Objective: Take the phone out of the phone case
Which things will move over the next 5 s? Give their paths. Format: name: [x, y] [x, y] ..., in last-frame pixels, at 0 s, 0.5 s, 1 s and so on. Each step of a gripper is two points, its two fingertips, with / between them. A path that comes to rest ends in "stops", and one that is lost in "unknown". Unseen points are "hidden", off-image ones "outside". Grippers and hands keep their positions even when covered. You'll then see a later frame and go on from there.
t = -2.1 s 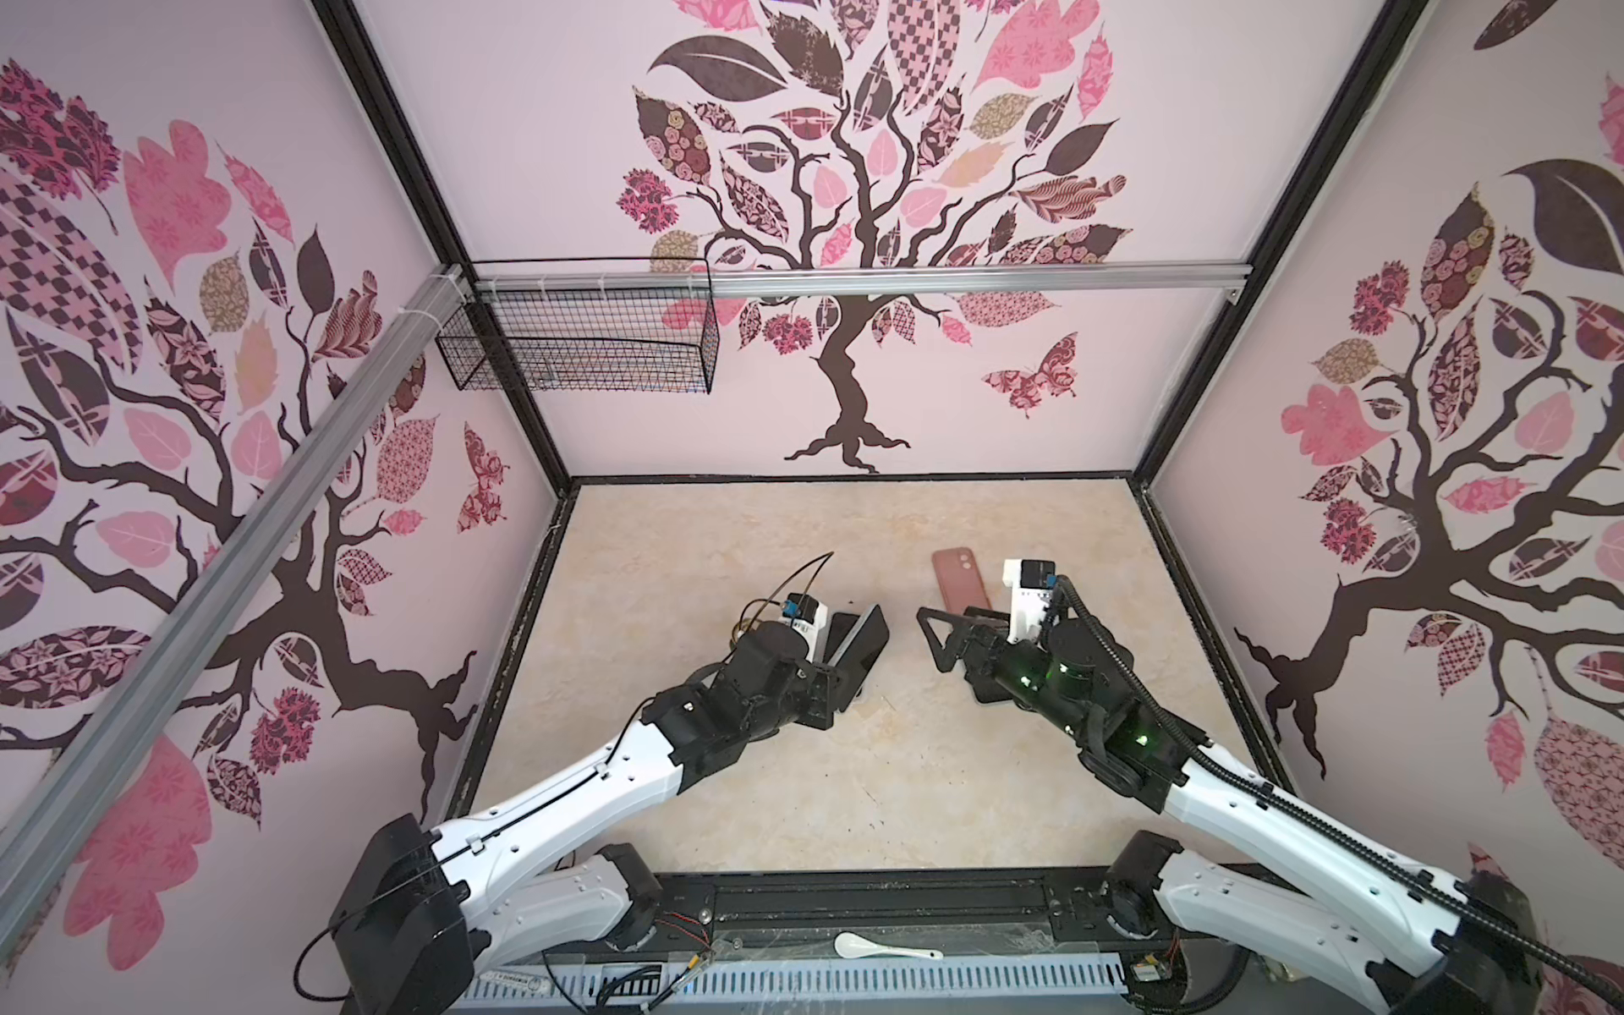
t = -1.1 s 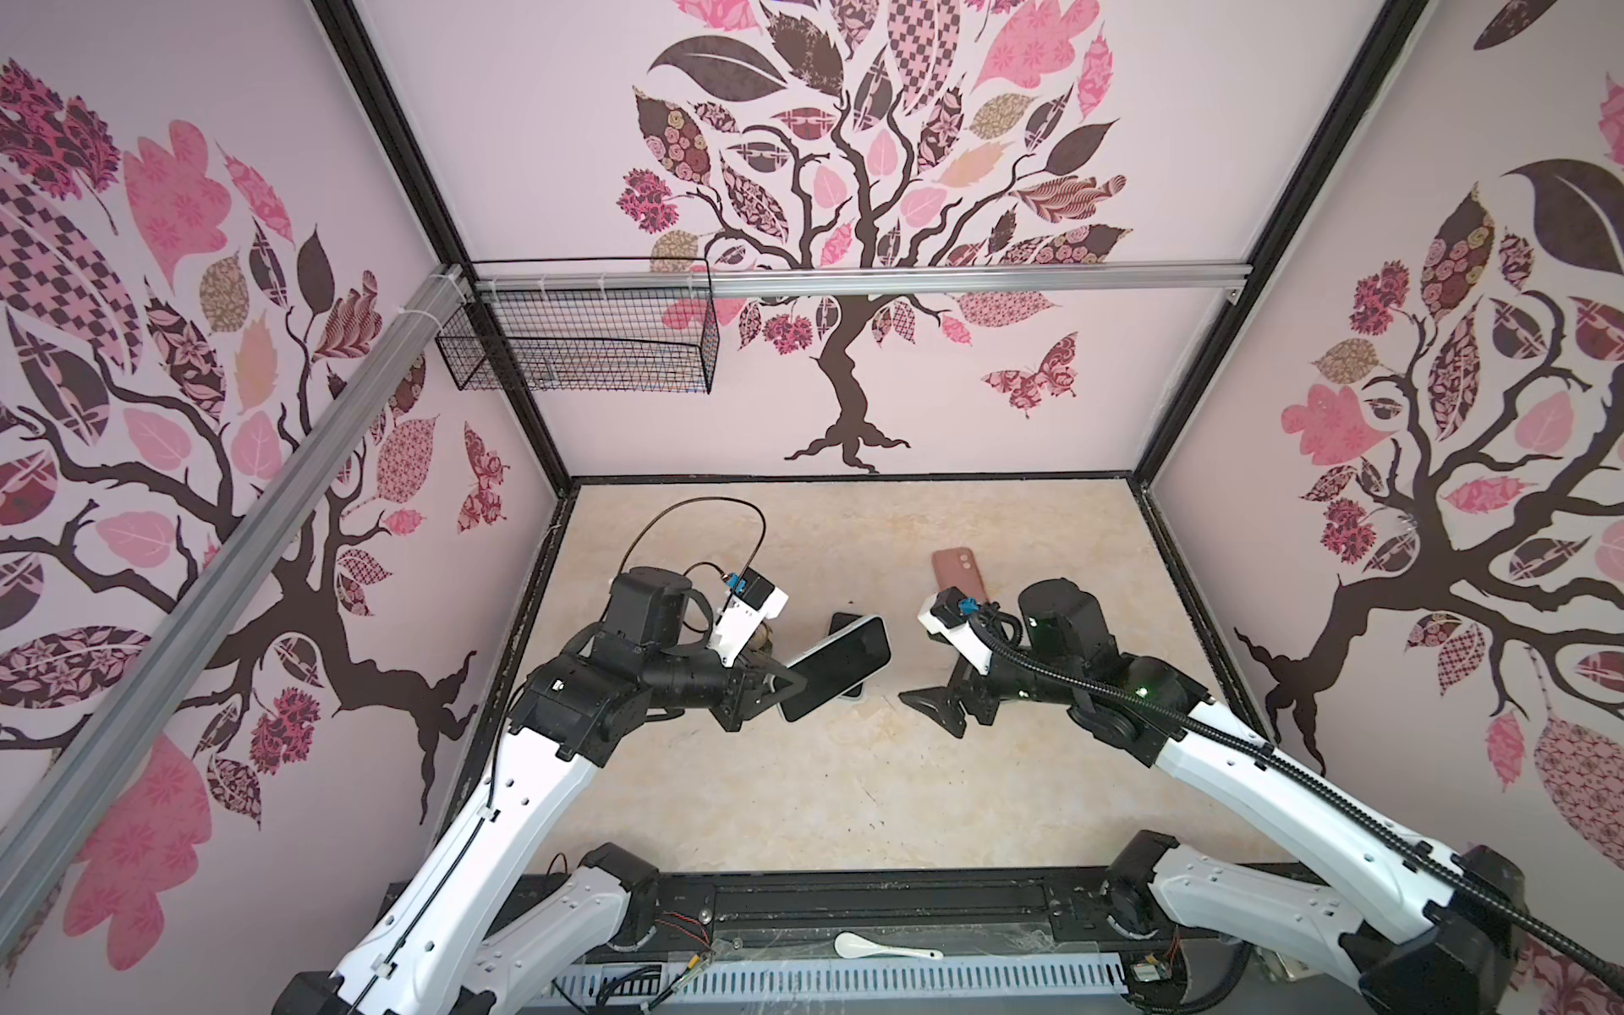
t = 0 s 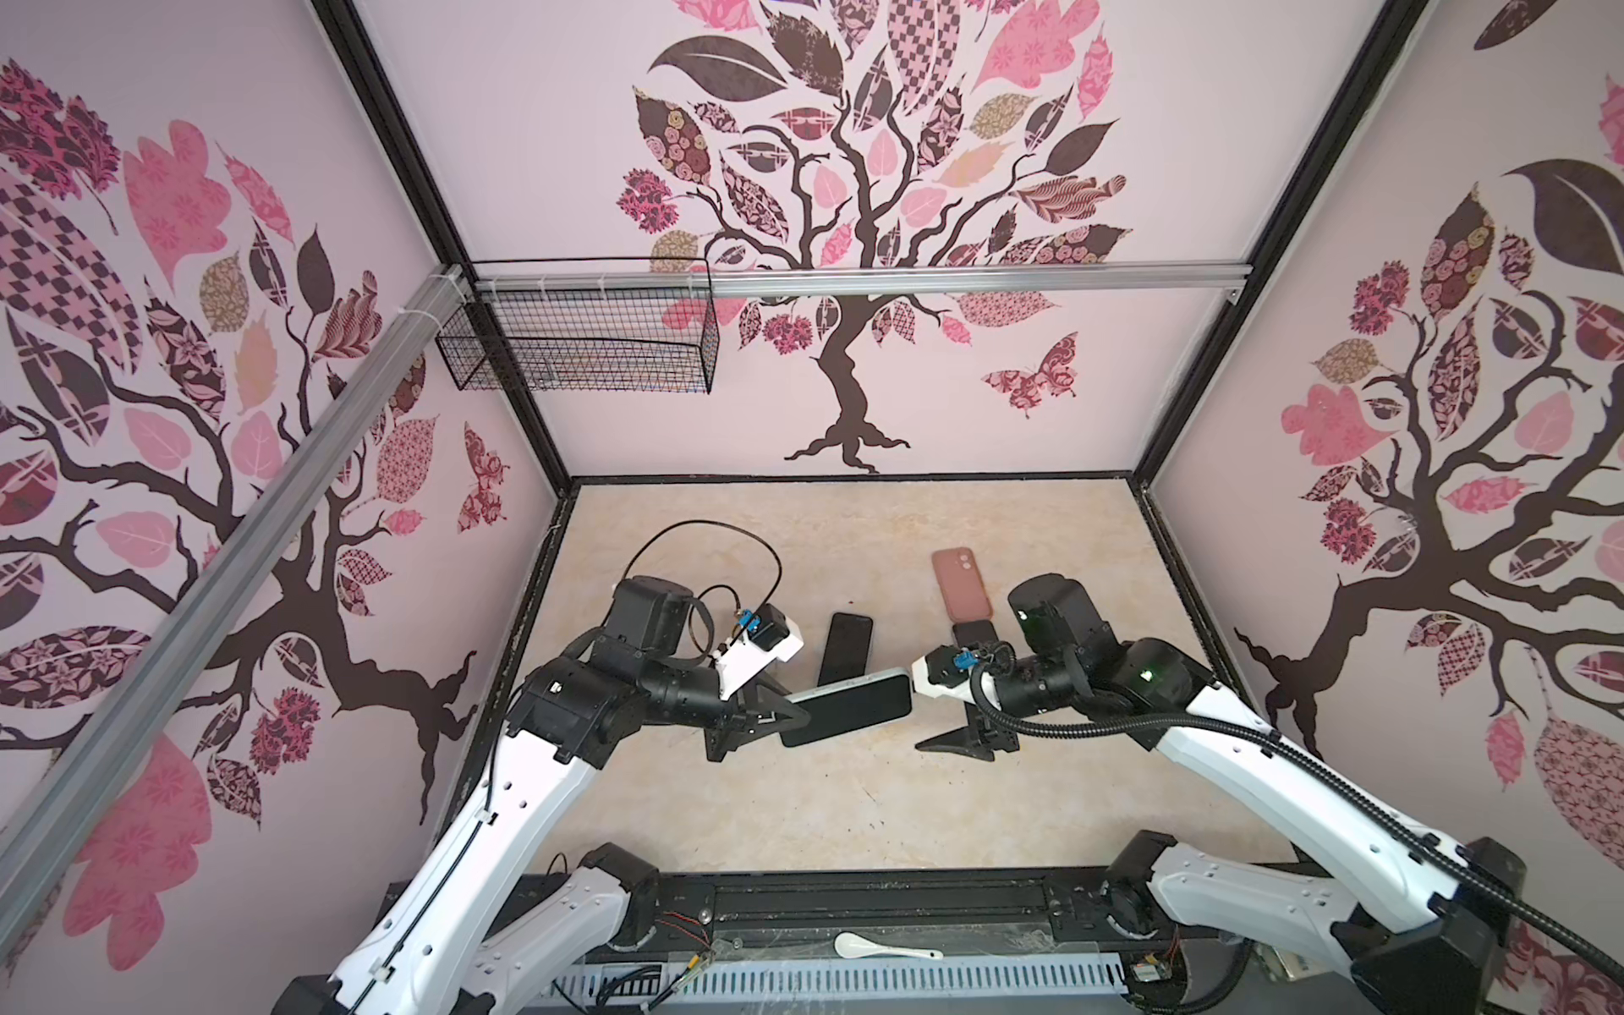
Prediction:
black phone: [843, 708] [843, 721] [843, 718] [843, 718] [845, 716] [845, 716] [848, 717] [852, 718] [860, 726] [868, 731] [873, 718]
light blue phone case: [843, 705] [843, 718] [843, 716] [843, 716] [845, 713] [845, 713] [848, 714] [852, 715] [860, 723] [868, 728] [873, 716]
robot's right gripper: [918, 745]/[911, 691] [906, 732]/[901, 705] [907, 743]/[901, 711] [904, 741]/[898, 709] [903, 741]/[898, 708] [903, 741]/[899, 719] [903, 739]/[901, 728] [911, 739]/[909, 730] [918, 744]/[916, 736] [919, 740]/[918, 732] [915, 711]/[915, 705]

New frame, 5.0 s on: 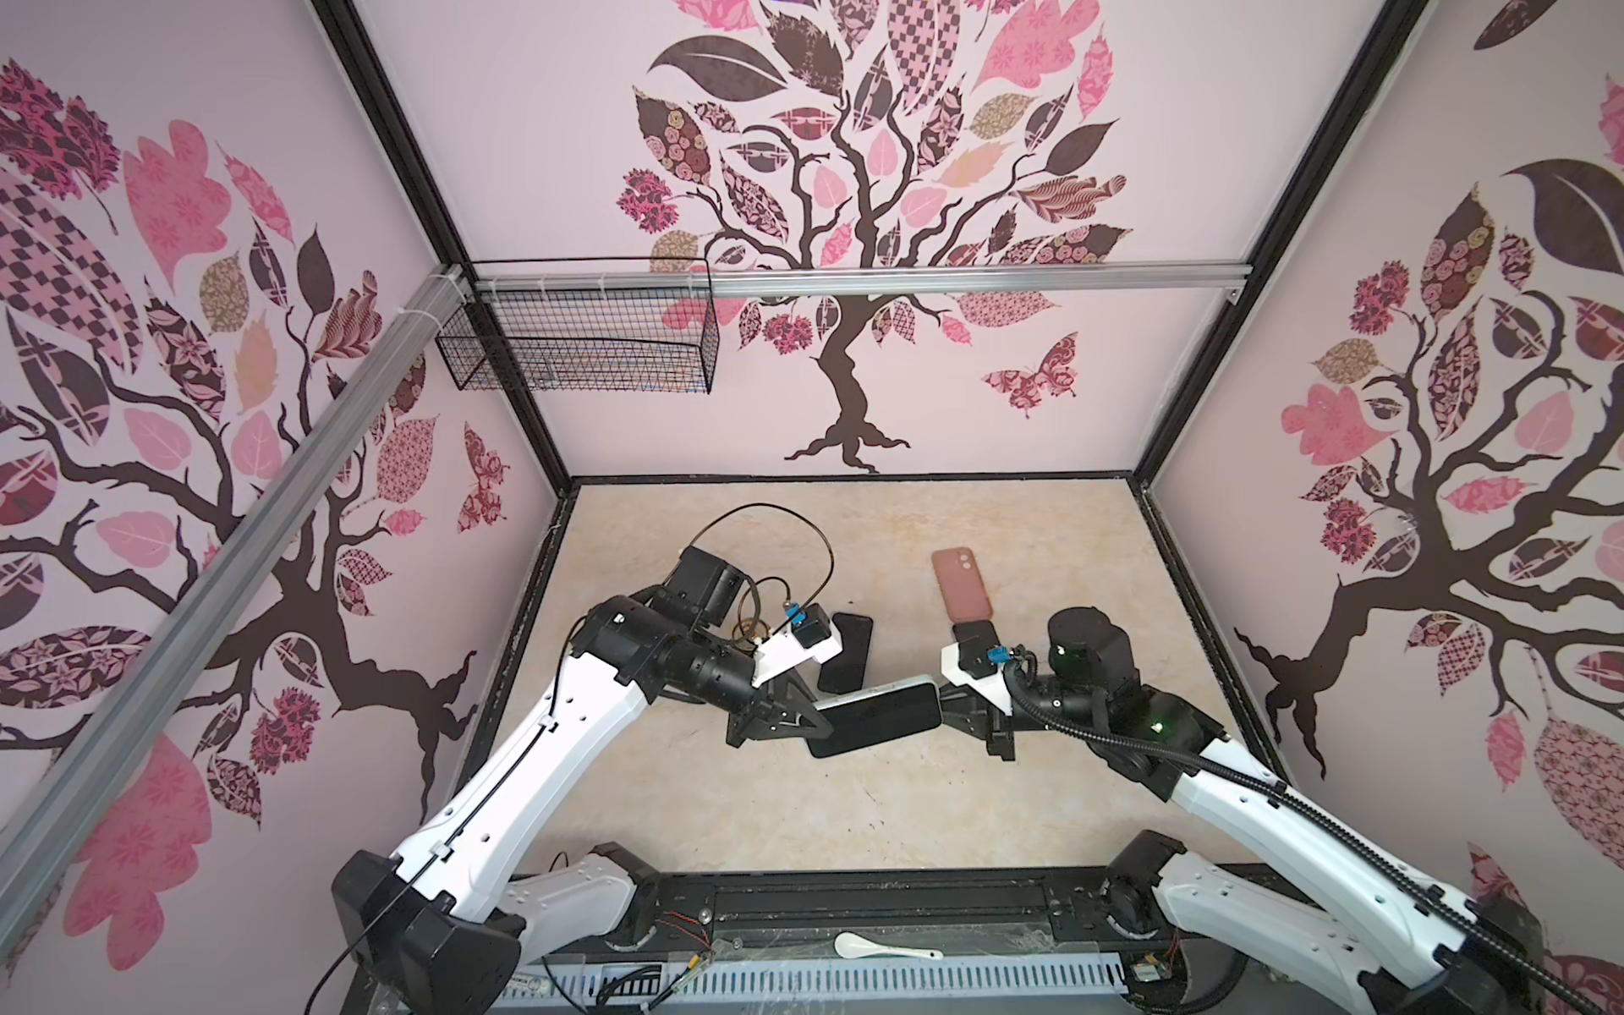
black phone: [873, 718] [871, 695] [866, 654] [863, 628] [873, 636] [880, 647] [882, 649] [875, 637] [875, 637] [875, 645] [881, 655]
light blue phone case: [873, 716] [871, 692] [866, 653] [863, 626] [872, 633] [878, 643] [879, 647] [873, 634] [873, 634] [873, 642] [878, 650]
robot's left gripper: [828, 724]/[829, 732] [823, 717]/[824, 725] [831, 680]/[834, 687] [825, 650]/[829, 659] [834, 657]/[837, 666] [838, 664]/[841, 673] [843, 676]/[845, 685] [837, 659]/[840, 668] [839, 660]/[842, 669] [840, 673]/[843, 682] [841, 680]/[843, 689]
robot's right gripper: [915, 711]/[915, 705] [914, 683]/[915, 677] [932, 652]/[950, 612] [929, 639]/[946, 589] [925, 647]/[936, 597] [922, 641]/[931, 594] [910, 671]/[911, 623] [935, 642]/[950, 597] [931, 652]/[941, 607] [923, 653]/[929, 609] [919, 669]/[920, 626]

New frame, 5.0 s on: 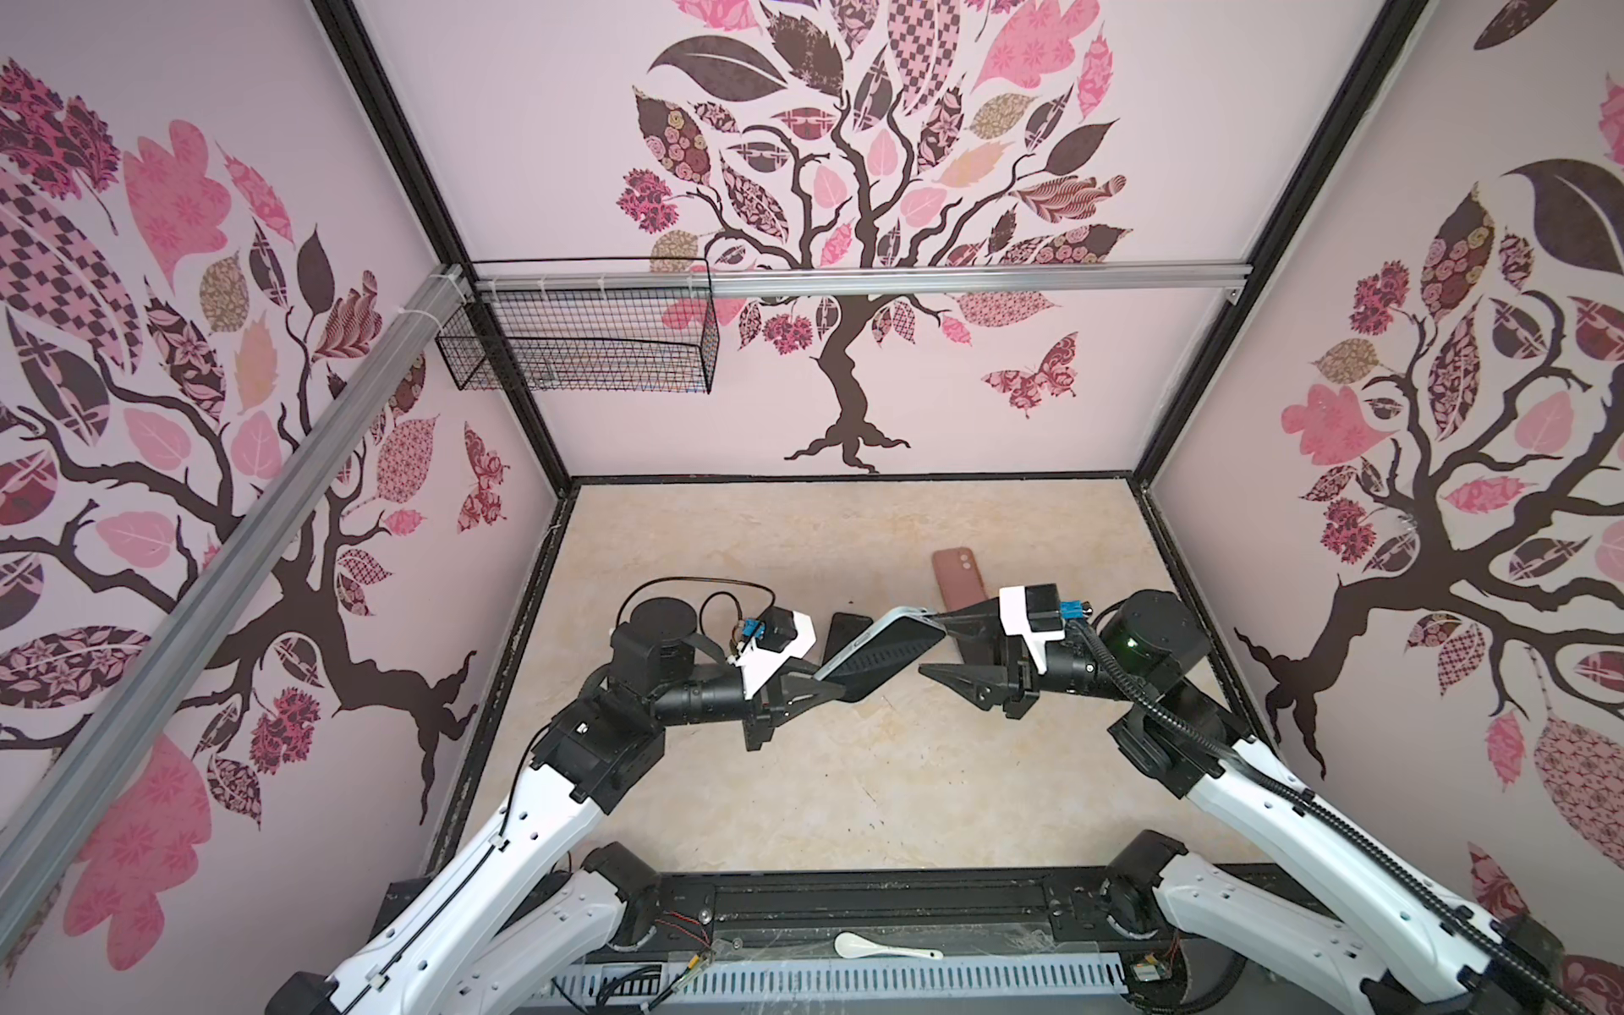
black phone: [881, 655] [887, 658] [894, 652] [895, 628] [894, 625] [899, 640] [904, 655] [905, 669] [889, 679] stops
light blue phone case: [878, 650] [883, 650] [888, 641] [888, 615] [887, 613] [894, 630] [900, 648] [903, 664] [887, 674] stops
robot's left gripper: [841, 680]/[843, 689] [848, 679]/[850, 688] [856, 670]/[857, 679] [860, 647]/[862, 656] [858, 642]/[860, 652] [856, 648]/[858, 657] [802, 598]/[830, 631] [784, 588]/[818, 616] [804, 602]/[834, 636] [843, 633]/[865, 667] [853, 646]/[870, 676]
robot's right gripper: [919, 669]/[920, 626] [914, 688]/[910, 649] [911, 672]/[908, 641] [905, 638]/[902, 609] [896, 620]/[895, 605] [893, 619]/[893, 611] [882, 652]/[884, 646] [890, 674]/[891, 668] [874, 682]/[875, 676] [866, 687]/[866, 681] [864, 690]/[864, 684]

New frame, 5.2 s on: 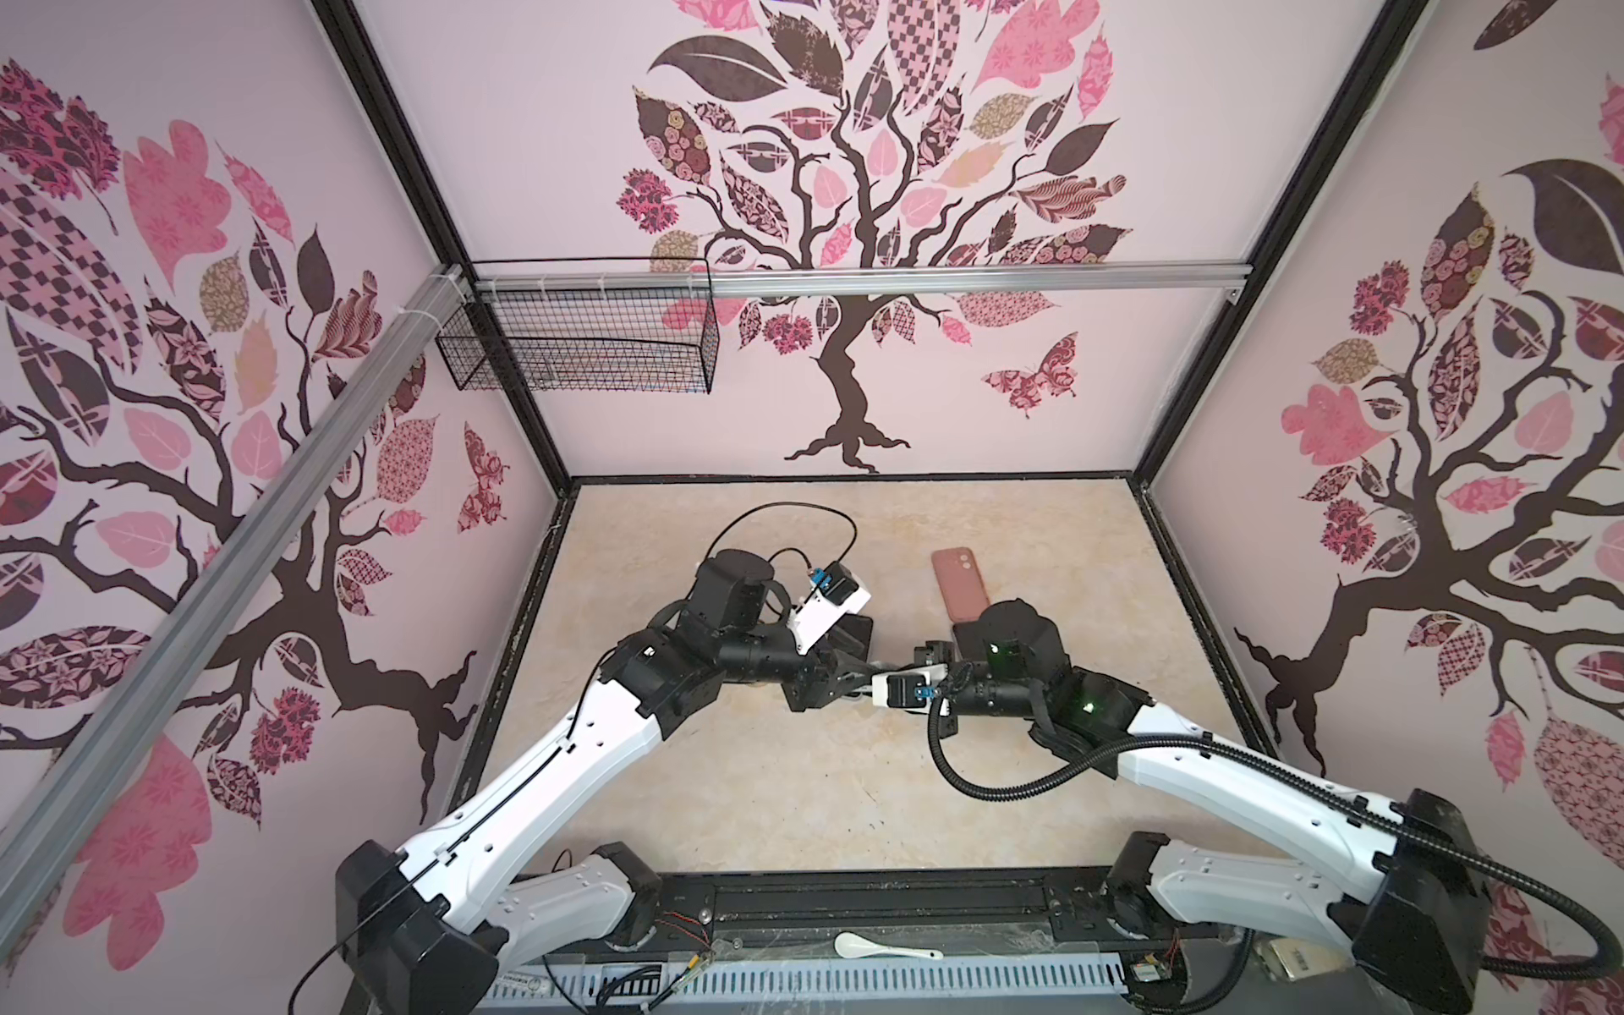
black phone: [886, 683] [883, 685] [886, 694] [889, 712] [906, 712] [919, 684] [931, 655] [929, 656] [924, 665] [919, 667] [911, 672]
light blue phone case: [881, 678] [878, 678] [870, 673] [847, 654] [793, 608] stops
robot's left gripper: [862, 649]/[876, 675] [870, 665]/[871, 668] [858, 646]/[861, 649] [822, 613]/[825, 615] [784, 577]/[788, 579] [747, 574]/[751, 575] [754, 581]/[757, 582] stops
robot's right gripper: [864, 690]/[864, 684] [865, 695]/[865, 688] [866, 703]/[866, 697] [875, 727]/[875, 721] [899, 690]/[900, 684] [914, 655]/[917, 653] [933, 628]/[936, 629] [924, 637]/[927, 638] [918, 645]/[920, 646] [915, 645]/[923, 648] [921, 649]/[933, 654]

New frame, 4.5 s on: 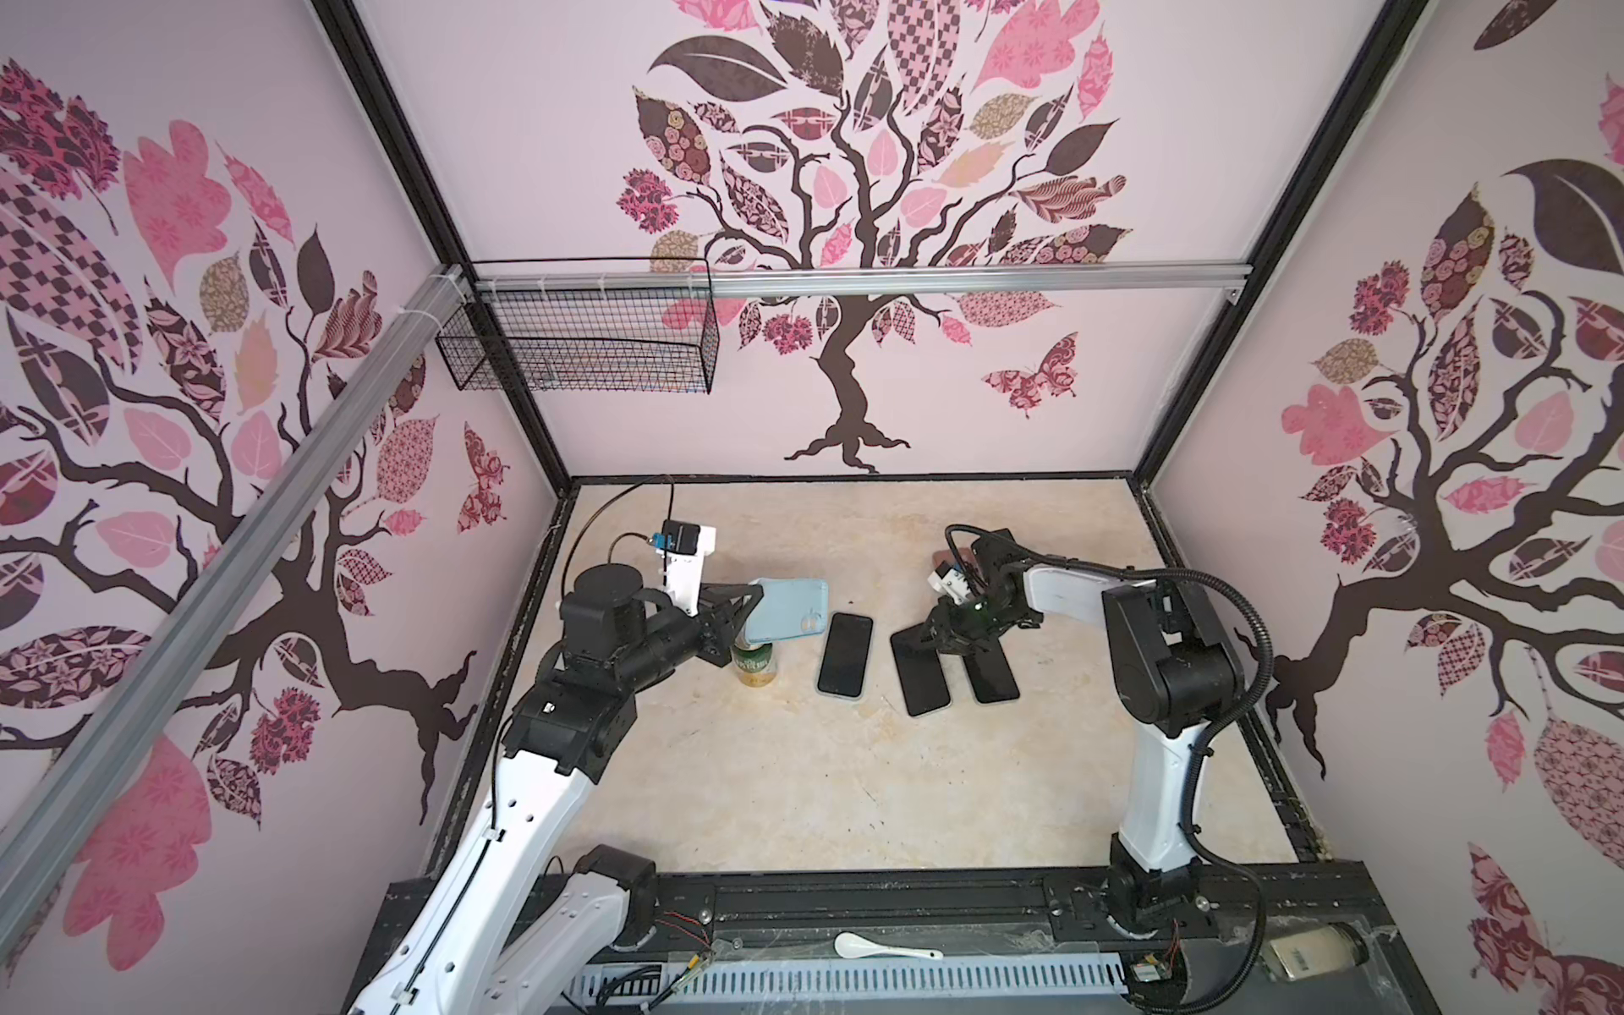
light blue phone case: [784, 609] [784, 609] [806, 622] [827, 634] [847, 618] [865, 558] [891, 551] [901, 556] [901, 553] [903, 574] [905, 582]
robot's left gripper: [756, 589]/[759, 590] [756, 589]/[759, 590] [758, 590]/[761, 591] [762, 593]/[765, 594] [837, 610]/[840, 611] [842, 559]/[846, 560] [862, 556]/[865, 558] [870, 561]/[874, 563] [871, 561]/[874, 564] [813, 576]/[879, 599] [745, 619]/[809, 616]
robot's right gripper: [915, 645]/[923, 648] [921, 649]/[933, 654] [932, 681]/[948, 688] [930, 699]/[946, 706] [964, 603]/[1006, 624] [973, 565]/[983, 598] [933, 543]/[931, 571] [913, 557]/[913, 572] [908, 565]/[908, 566] [927, 568]/[927, 568] [938, 580]/[939, 580]

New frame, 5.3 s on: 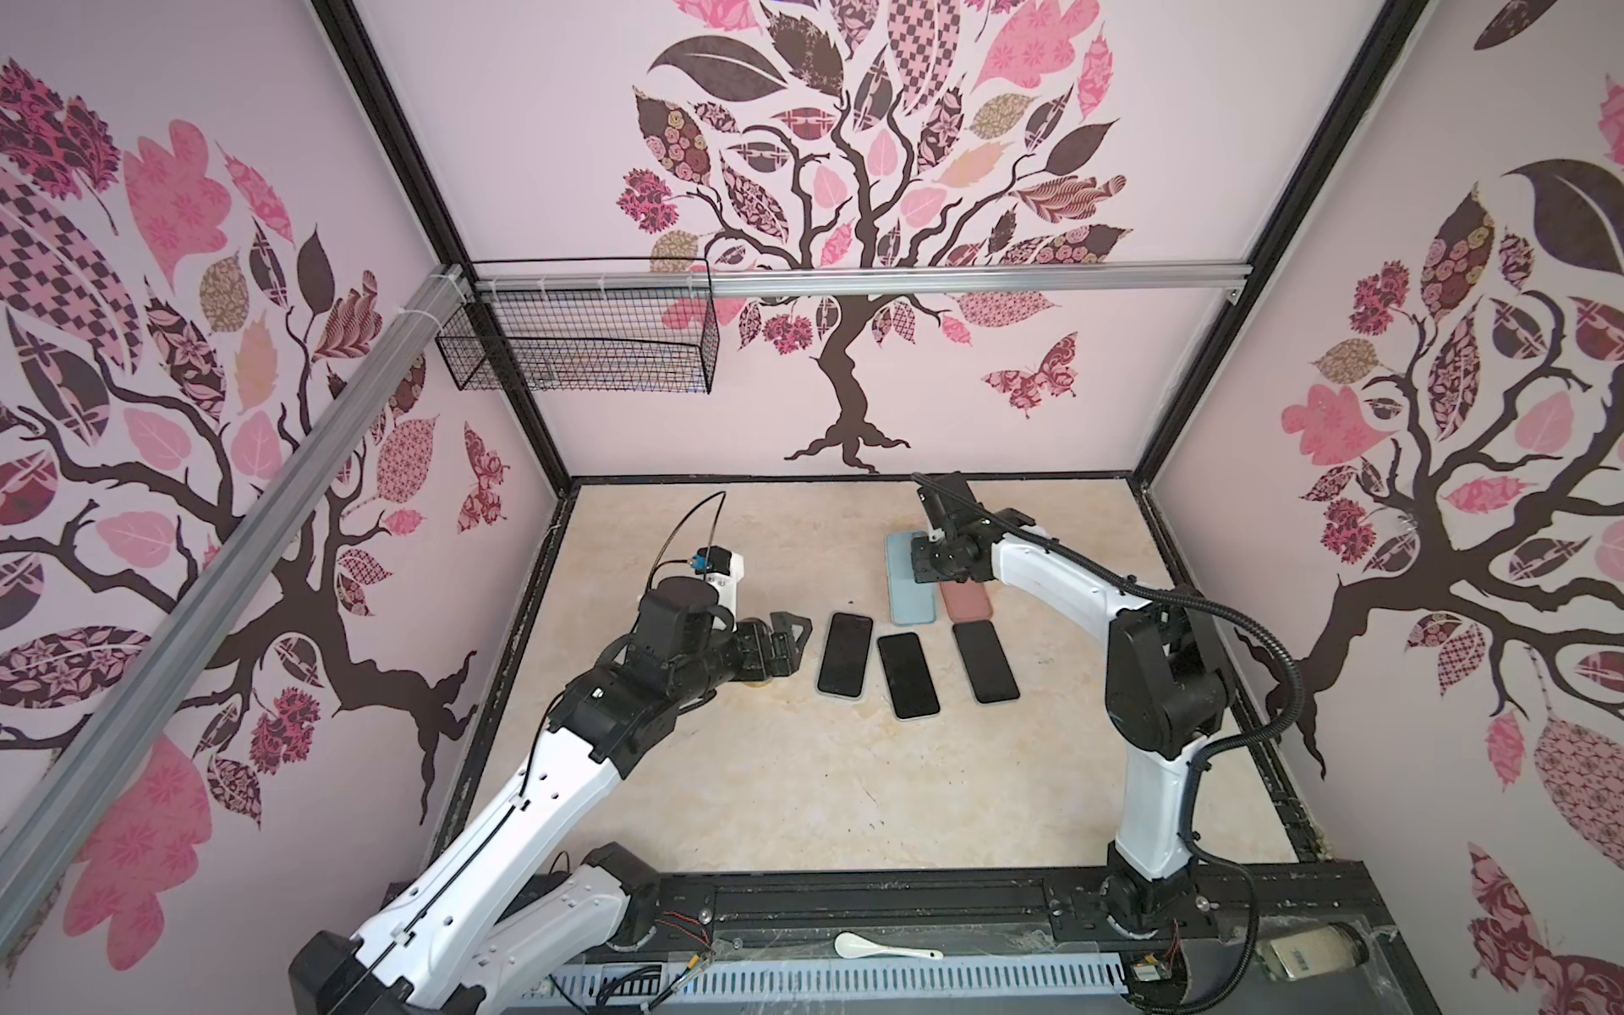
robot's left gripper: [750, 628]/[810, 625] [754, 635]/[812, 635] [741, 644]/[802, 644] [714, 645]/[775, 637] [648, 636]/[695, 602] [644, 637]/[690, 602] [645, 637]/[691, 602] [645, 639]/[692, 605] [644, 640]/[692, 606] [643, 642]/[692, 609] [629, 639]/[683, 611]
robot's right gripper: [932, 563]/[932, 563] [915, 557]/[916, 557] [903, 565]/[919, 562] [912, 570]/[945, 568] [865, 612]/[912, 617] [816, 640]/[868, 644] [814, 653]/[869, 655] [816, 660]/[870, 662] [814, 646]/[866, 649] stops

